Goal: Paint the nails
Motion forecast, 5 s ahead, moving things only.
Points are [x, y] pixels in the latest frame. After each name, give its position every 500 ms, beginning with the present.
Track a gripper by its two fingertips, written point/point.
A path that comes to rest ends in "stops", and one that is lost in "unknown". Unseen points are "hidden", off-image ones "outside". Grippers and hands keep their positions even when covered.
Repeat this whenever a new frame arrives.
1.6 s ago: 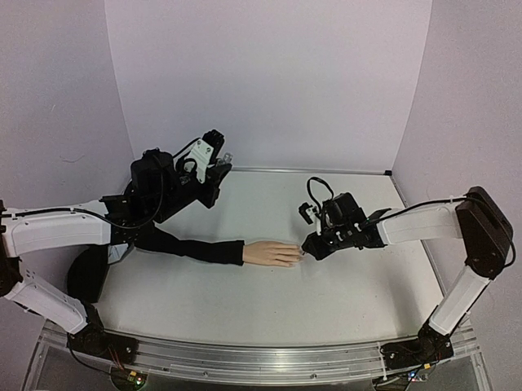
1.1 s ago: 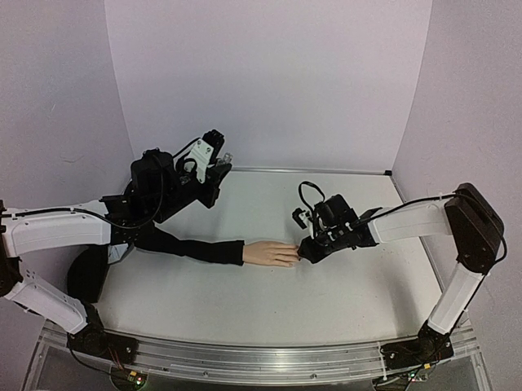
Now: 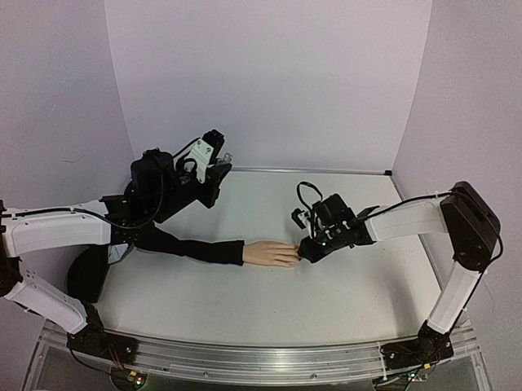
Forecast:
black cap with brush: [303, 253] [303, 253] [304, 253] [305, 253] [317, 249] [305, 252] stops
right gripper: [301, 256]/[299, 252] [301, 256]/[299, 252] [302, 256]/[300, 252] [303, 256]/[301, 252] [315, 252]/[312, 248] [303, 254]/[301, 250] stops

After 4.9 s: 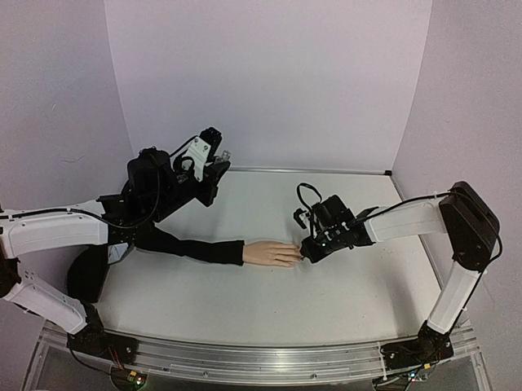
clear nail polish bottle: [222, 159] [221, 157] [219, 154] [227, 176] [234, 211] [237, 218] [238, 218] [238, 218] [234, 218] [226, 217] [219, 214]
black cap with brush: [305, 253] [313, 245] [330, 224] [308, 184] [270, 165] [252, 194] [247, 200] [246, 201] [238, 204] [230, 204] [223, 203]
left gripper: [228, 163]/[219, 158] [228, 162]/[219, 157] [226, 158]/[217, 153] [232, 184]/[225, 175] [237, 219]/[231, 209] [240, 226]/[234, 216] [241, 226]/[235, 216] [241, 226]/[235, 216] [237, 225]/[231, 215] [230, 222]/[223, 214] [224, 218]/[217, 211]
right gripper: [303, 256]/[301, 252] [311, 247]/[309, 243] [328, 226]/[325, 221] [306, 185]/[304, 180] [267, 166]/[265, 159] [248, 196]/[247, 190] [243, 203]/[241, 197] [243, 205]/[241, 199] [235, 208]/[232, 202] [227, 208]/[225, 203] [220, 207]/[218, 202]

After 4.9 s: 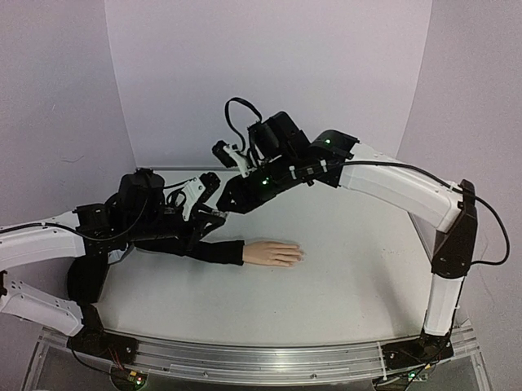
clear nail polish bottle: [219, 216] [219, 202] [224, 195] [237, 207] [243, 215] hidden hidden hidden [234, 191] [239, 209] [240, 215]
black cap with brush: [223, 204] [223, 191] [226, 183] [240, 191] [244, 197] hidden hidden hidden [235, 175] [241, 191] [242, 196]
left gripper: [224, 220]/[217, 213] [225, 204]/[217, 199] [230, 200]/[222, 193] [242, 214]/[235, 204] [246, 222]/[240, 211] [243, 212]/[236, 203] [238, 198]/[230, 192] [235, 187]/[226, 184] [238, 194]/[231, 187] [242, 215]/[236, 205] [242, 222]/[238, 211]
right gripper: [220, 209]/[218, 204] [221, 199]/[219, 192] [250, 199]/[248, 192] [244, 201]/[246, 185] [238, 197]/[238, 185] [234, 190]/[233, 181] [230, 182]/[228, 175] [229, 178]/[226, 171] [250, 192]/[248, 187] [245, 195]/[243, 183] [238, 193]/[236, 184]

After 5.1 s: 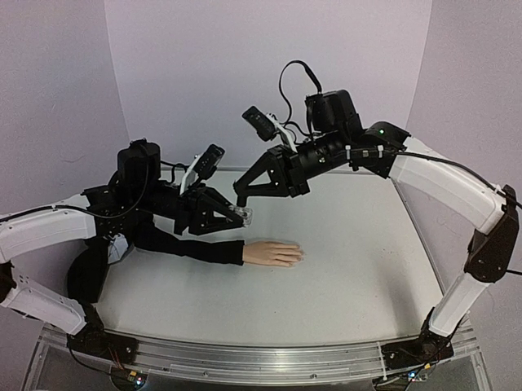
clear nail polish bottle: [240, 215] [230, 194] [221, 187] [232, 208] [233, 213] [231, 195] [225, 186] [232, 206] [232, 206] [231, 188] [226, 180]
black cap with brush: [242, 195] [234, 177] [225, 173] [233, 192] [234, 195] [233, 178] [230, 172] [233, 188] [233, 187] [237, 172] [232, 165]
left gripper: [242, 222]/[237, 211] [237, 195]/[229, 190] [226, 190]/[220, 183] [235, 215]/[230, 205] [235, 220]/[231, 209] [236, 200]/[229, 191] [230, 190]/[224, 180] [235, 212]/[229, 202] [235, 213]/[229, 202] [239, 190]/[232, 182] [233, 182]/[226, 174]
right gripper: [237, 192]/[235, 185] [232, 181]/[232, 173] [229, 181]/[225, 171] [240, 188]/[237, 182] [229, 199]/[225, 193] [229, 181]/[226, 176] [229, 179]/[229, 171] [235, 189]/[239, 180] [230, 195]/[228, 188] [234, 177]/[232, 171] [232, 174]/[229, 166]

